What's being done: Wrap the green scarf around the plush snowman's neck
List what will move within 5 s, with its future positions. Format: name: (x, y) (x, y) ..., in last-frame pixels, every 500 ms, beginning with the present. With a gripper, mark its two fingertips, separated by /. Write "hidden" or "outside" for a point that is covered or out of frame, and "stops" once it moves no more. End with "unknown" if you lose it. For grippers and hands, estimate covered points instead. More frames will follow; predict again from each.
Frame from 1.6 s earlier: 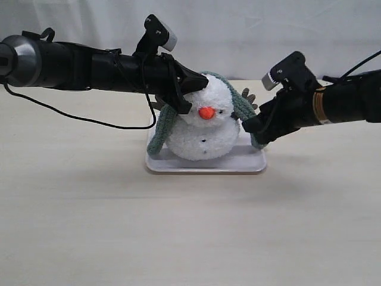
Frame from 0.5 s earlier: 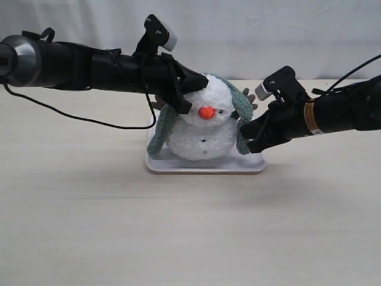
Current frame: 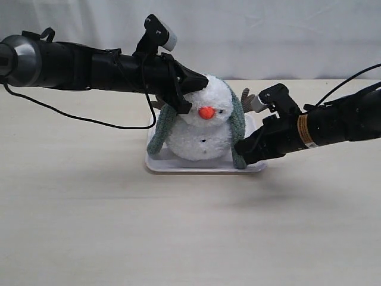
green scarf: (199, 123) (198, 131) (197, 135) (197, 133) (198, 130) (198, 130) (199, 130) (198, 132) (199, 134) (203, 137) (207, 140)
robot's left gripper: (208, 83)/(208, 83) (208, 83)/(208, 83) (208, 83)/(208, 83) (205, 83)/(207, 85) (173, 69)/(185, 89) (149, 119)/(156, 137) (167, 124)/(172, 143) (170, 137)/(170, 137) (169, 146)/(169, 147) (185, 160)/(185, 161) (185, 159)/(185, 159)
robot's right gripper: (237, 148)/(238, 148) (223, 157)/(224, 156) (221, 163)/(223, 161) (218, 162)/(231, 150) stops

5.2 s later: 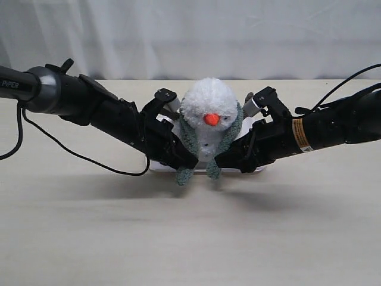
robot's left gripper: (196, 165)/(196, 165) (199, 156)/(200, 156) (197, 155)/(202, 159) (179, 173)/(189, 189) (165, 140)/(176, 158) (166, 125)/(174, 135) (150, 117)/(150, 117) (150, 122)/(150, 122) (153, 53)/(153, 53) (183, 66)/(183, 66) (170, 66)/(170, 66)
robot's right gripper: (215, 162)/(227, 150) (220, 157)/(223, 154) (218, 159)/(219, 158) (222, 129)/(223, 127) (251, 110)/(259, 106) (254, 112)/(262, 109) (247, 102)/(249, 101) (231, 120)/(232, 119) (257, 96)/(259, 95) (229, 55)/(230, 54) (209, 71)/(210, 71)

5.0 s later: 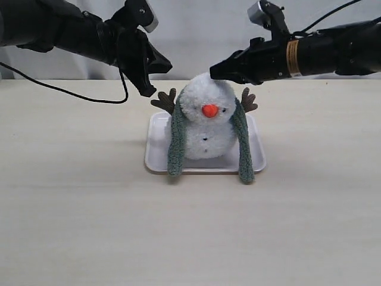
green scarf: (210, 136) (210, 136) (210, 136) (210, 136) (210, 136) (210, 136) (213, 137) (218, 141) (217, 139) (214, 137) (212, 137)
robot's left gripper: (170, 66)/(170, 66) (149, 43)/(149, 43) (84, 30)/(84, 30) outside (98, 66)/(98, 66) (174, 94)/(174, 94) (173, 112)/(173, 112) (190, 137)/(190, 137) (182, 135)/(182, 135) (167, 118)/(167, 118) (168, 118)/(168, 118)
robot's right gripper: (209, 71)/(210, 71) (263, 8)/(266, 7) (323, 3)/(325, 2) (317, 22)/(320, 21) (242, 21)/(244, 21) (207, 84)/(208, 83) (208, 70)/(210, 69) (209, 70)/(211, 69) (216, 76)/(218, 76) (235, 120)/(254, 115) (235, 146)/(259, 139)

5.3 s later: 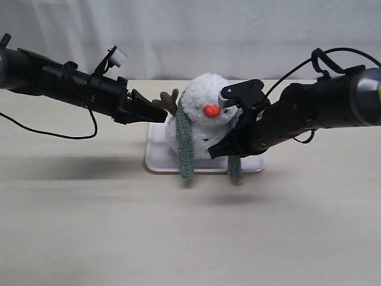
robot's left gripper: (168, 118)/(168, 118) (169, 118)/(169, 118) (170, 124)/(170, 124) (121, 85)/(121, 85) (63, 29)/(63, 29) outside outside outside stops
robot's right gripper: (231, 150)/(235, 148) (223, 152)/(225, 151) (210, 165)/(235, 157) (239, 99)/(266, 90) (319, 38)/(322, 37) outside outside stops

